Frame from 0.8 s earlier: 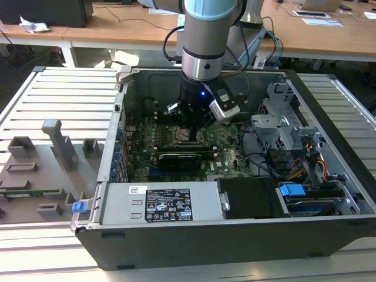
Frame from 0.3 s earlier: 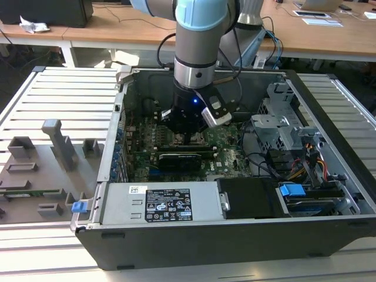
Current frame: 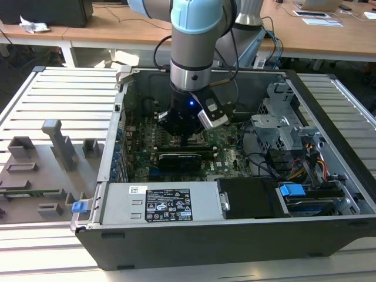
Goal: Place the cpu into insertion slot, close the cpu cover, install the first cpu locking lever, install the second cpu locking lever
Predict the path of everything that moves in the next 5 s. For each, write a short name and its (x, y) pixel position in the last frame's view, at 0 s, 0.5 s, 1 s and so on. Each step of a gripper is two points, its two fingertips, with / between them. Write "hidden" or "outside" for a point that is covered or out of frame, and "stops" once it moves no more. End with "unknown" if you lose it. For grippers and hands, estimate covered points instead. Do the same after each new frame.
gripper: (185, 145)/(185, 145) (181, 145)/(181, 145) (174, 146)/(173, 146) (168, 146)/(168, 146) (168, 146)/(168, 146) (168, 146)/(168, 146) (172, 146)/(171, 146) (172, 146)/(172, 146) (172, 144)/(172, 144) (173, 141)/(173, 141) (180, 143)/(180, 143)

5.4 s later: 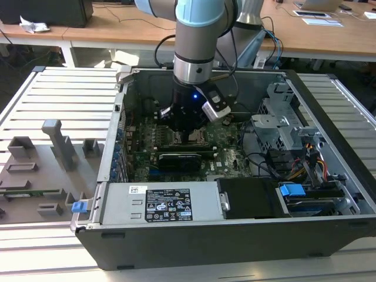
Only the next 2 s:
gripper: (186, 142)/(185, 142) (192, 140)/(191, 140) (192, 132)/(192, 132) (194, 120)/(193, 120) (194, 119)/(194, 119)

